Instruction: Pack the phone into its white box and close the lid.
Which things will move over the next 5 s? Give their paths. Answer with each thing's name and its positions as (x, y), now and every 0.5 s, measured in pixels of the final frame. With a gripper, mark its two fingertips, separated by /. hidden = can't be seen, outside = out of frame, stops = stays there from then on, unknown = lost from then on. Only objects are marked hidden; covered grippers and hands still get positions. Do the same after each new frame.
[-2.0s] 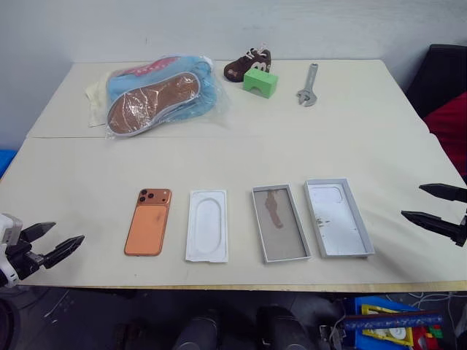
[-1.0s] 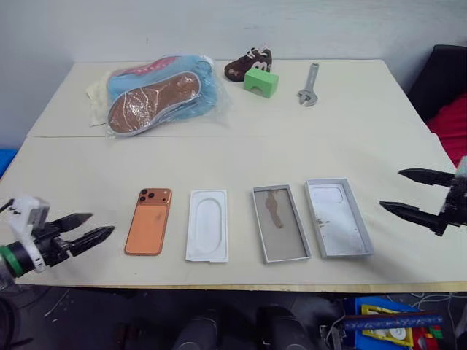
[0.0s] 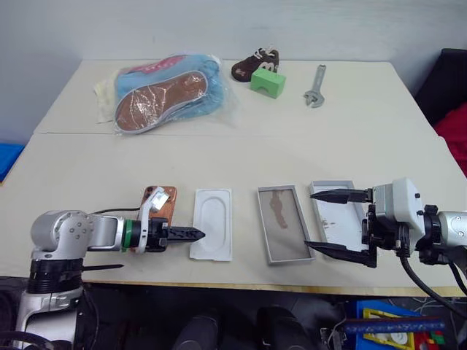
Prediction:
white insert tray: (212, 224) (225, 217) (207, 225) (215, 226) (237, 221) (258, 217) (273, 218) (277, 217) stops
white box base with grey interior: (285, 224) (285, 224) (280, 223) (277, 220) stops
left gripper: (206, 234)/(201, 236) (212, 226)/(209, 228) (191, 233)/(188, 234) (197, 233)/(194, 234) (219, 226)/(216, 228) (240, 221)/(237, 222) (256, 219)/(253, 221) (269, 217)/(260, 218) (241, 203)/(244, 235) (242, 205)/(247, 238) (239, 204)/(245, 236)
right gripper: (309, 196)/(304, 243) (309, 211)/(304, 255) (287, 241)/(287, 268) (271, 253)/(272, 258) (275, 243)/(273, 264) (301, 227)/(294, 272) (326, 222)/(314, 263) (323, 218)/(309, 257) (282, 222)/(278, 239) (269, 233)/(269, 235) (270, 212)/(270, 215)

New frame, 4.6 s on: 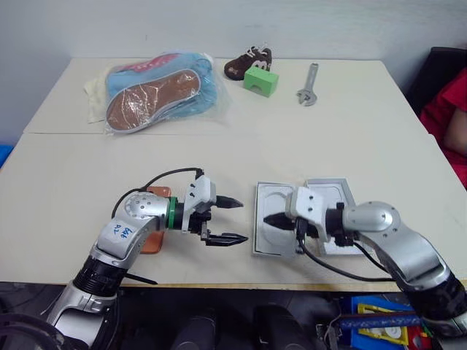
orange phone: (149, 219) (149, 219) (149, 219) (148, 220) (145, 220) (141, 221) (142, 221) (153, 223) (169, 228) (175, 234) (186, 235)
white insert tray: (276, 219) (277, 219) (278, 219) (277, 219) (272, 219) (268, 219) (267, 221) (270, 222) (275, 225) (276, 228) (277, 230)
white box base with grey interior: (275, 220) (277, 220) (278, 220) (277, 220) (272, 220) (268, 220) (267, 222) (270, 223) (275, 226) (276, 228) (277, 230)
white box lid with phone picture: (338, 217) (338, 217) (338, 217) (337, 217) (334, 215) (331, 213) (332, 214) (337, 217) (341, 222) (341, 224) (344, 226)
left gripper: (244, 206)/(249, 238) (237, 203)/(244, 235) (231, 201)/(238, 232) (221, 202)/(229, 232) (202, 207)/(212, 234) (184, 212)/(195, 237) (142, 220)/(143, 230) (153, 224)/(143, 227) (181, 227)/(171, 229) (191, 233)/(184, 235) (198, 236)/(194, 239)
right gripper: (263, 219)/(263, 221) (272, 211)/(272, 213) (280, 202)/(280, 205) (277, 201)/(277, 204) (266, 202)/(266, 205) (255, 204)/(255, 206) (215, 210)/(215, 212) (196, 221)/(196, 223) (196, 226)/(196, 228) (195, 224)/(195, 226) (231, 200)/(229, 208)

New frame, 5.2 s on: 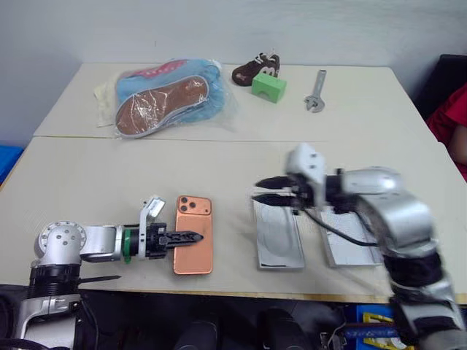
orange phone: (193, 234) (271, 215) (270, 218) (271, 220) (276, 223) (281, 225) (281, 225) (280, 225) (277, 225) stops
white insert tray: (278, 230) (271, 222) (273, 222) (274, 223) (277, 224) hidden hidden hidden hidden hidden hidden
white box base with grey interior: (278, 231) (271, 223) (273, 223) (274, 224) (277, 225) (281, 226) (281, 226) (280, 226) (277, 226) stops
white box lid with phone picture: (347, 228) (336, 217) (338, 218) (339, 219) (338, 218) (340, 218) (339, 216) (309, 210) (244, 203) (218, 212) (241, 215)
left gripper: (204, 237)/(199, 239) (282, 219)/(277, 220) (287, 219)/(279, 220) (292, 222)/(280, 223) (279, 228)/(269, 228) (247, 212)/(245, 234) (228, 198)/(230, 235) (218, 195)/(221, 231) (198, 194)/(206, 225) (188, 199)/(195, 217) (219, 194)/(222, 205)
right gripper: (255, 184)/(252, 198) (321, 206)/(310, 240) (324, 205)/(310, 238) (324, 205)/(308, 237) (322, 205)/(306, 237) (324, 205)/(303, 229) (325, 210)/(310, 221) (298, 212)/(296, 215) (235, 204)/(237, 206) (213, 212)/(215, 214) (249, 216)/(247, 223)

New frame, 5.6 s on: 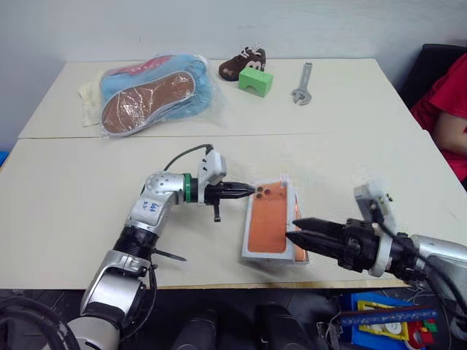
white box base with grey interior: (279, 225) (282, 225) (285, 225) (284, 226) (284, 227) (285, 228) (286, 228) stops
white box lid with phone picture: (269, 219) (278, 218) (288, 218) (287, 219) (285, 223) (285, 225) (286, 226) (287, 227) (289, 227) (285, 226) (289, 228)
left gripper: (255, 188)/(255, 191) (252, 204)/(252, 207) (256, 225)/(256, 228) (243, 233)/(243, 235) (243, 244)/(242, 246) (245, 244)/(244, 247) (245, 237)/(244, 240) (244, 231)/(244, 233) (210, 223)/(211, 244) (204, 211)/(208, 242) (202, 209)/(206, 242)
right gripper: (292, 222)/(285, 234) (292, 247)/(290, 254) (293, 266)/(293, 270) (288, 229)/(288, 232) (280, 196)/(280, 199) (277, 180)/(278, 182) (287, 201)/(287, 203) (296, 222)/(296, 224) (306, 191)/(298, 206) (286, 188)/(276, 205) (302, 189)/(294, 203)

